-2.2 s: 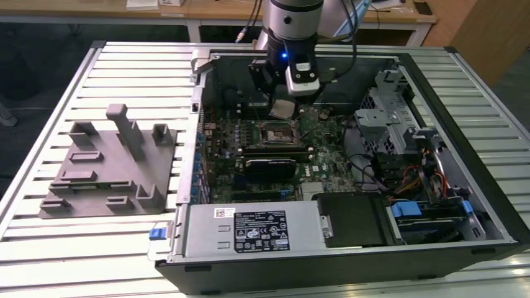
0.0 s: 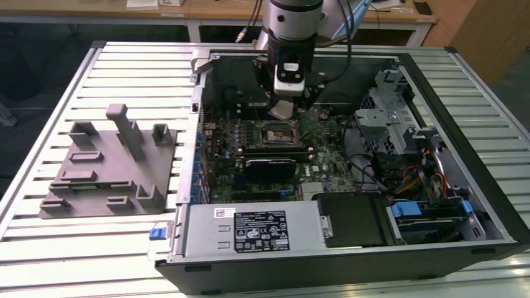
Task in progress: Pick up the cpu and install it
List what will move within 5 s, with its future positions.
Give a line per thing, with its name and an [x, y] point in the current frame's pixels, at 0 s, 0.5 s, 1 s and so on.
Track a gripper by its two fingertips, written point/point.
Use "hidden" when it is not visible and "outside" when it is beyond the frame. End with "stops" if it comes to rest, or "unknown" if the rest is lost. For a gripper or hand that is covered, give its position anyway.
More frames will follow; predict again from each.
gripper: [294, 124]/[276, 115] [293, 125]/[276, 115] [293, 126]/[277, 115] [293, 127]/[277, 115] [292, 128]/[278, 115] [291, 129]/[279, 115] [291, 129]/[280, 115] [290, 130]/[281, 115] stops

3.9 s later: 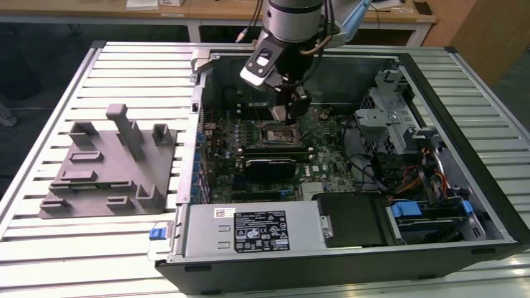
silver square CPU: [282, 112] [282, 112] [282, 114] [282, 117] [282, 120] [282, 123] [281, 125] [281, 126] stops
gripper: [289, 131]/[282, 116] [288, 131]/[282, 116] [287, 133]/[283, 117] [286, 135]/[283, 120] [286, 138]/[283, 122] [285, 141]/[282, 125] [285, 143]/[281, 128] stops

